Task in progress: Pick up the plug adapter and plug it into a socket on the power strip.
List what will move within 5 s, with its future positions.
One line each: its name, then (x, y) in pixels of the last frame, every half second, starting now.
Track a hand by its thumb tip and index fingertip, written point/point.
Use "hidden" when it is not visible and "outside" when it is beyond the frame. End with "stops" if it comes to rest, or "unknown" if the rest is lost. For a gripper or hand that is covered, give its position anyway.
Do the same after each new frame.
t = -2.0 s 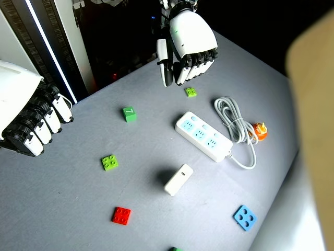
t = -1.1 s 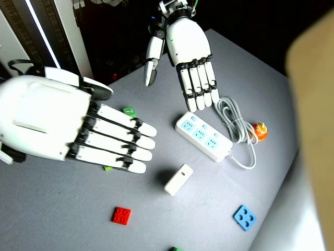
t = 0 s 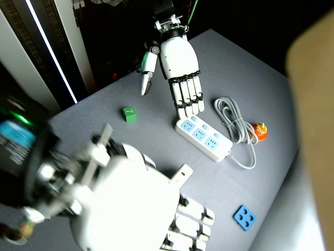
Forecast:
left robot hand: (156, 169)/(214, 219) (160, 175)/(211, 215) (172, 173)/(223, 202) (171, 174)/(217, 198) (170, 174)/(213, 197) (169, 175)/(209, 196) (170, 175)/(205, 195) (170, 175)/(201, 194) (171, 176)/(197, 193) (172, 175)/(189, 188) (181, 175)/(195, 185)
right robot hand: (142, 95)/(183, 119) (141, 98)/(180, 121) (137, 102)/(175, 125) (140, 104)/(178, 126) (141, 105)/(179, 126) stops

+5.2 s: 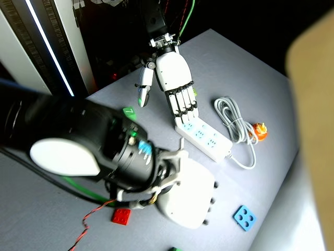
left robot hand: (187, 175)/(201, 185) (195, 160)/(209, 171) (202, 145)/(217, 158) (207, 135)/(222, 148) (207, 134)/(222, 147) (206, 135)/(221, 148) (205, 136)/(220, 149) stops

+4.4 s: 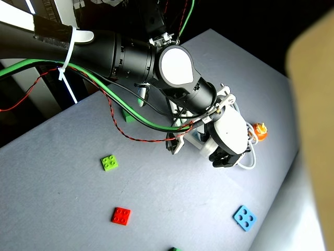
left robot hand: (204, 138)/(219, 150) (204, 138)/(219, 150) (204, 138)/(219, 150) (203, 138)/(219, 150) (203, 139)/(219, 150) (204, 135)/(223, 149) (205, 128)/(230, 146) (208, 124)/(246, 134) (194, 125)/(236, 135) (164, 130)/(206, 146) (137, 133)/(177, 154)
right robot hand: (141, 106)/(180, 127) (141, 106)/(180, 127) (141, 106)/(180, 127) (141, 106)/(180, 127) (140, 106)/(180, 127) (141, 106)/(180, 127) (141, 106)/(180, 127) (141, 106)/(180, 127) (144, 104)/(181, 126) (150, 101)/(184, 125) (154, 99)/(186, 123)

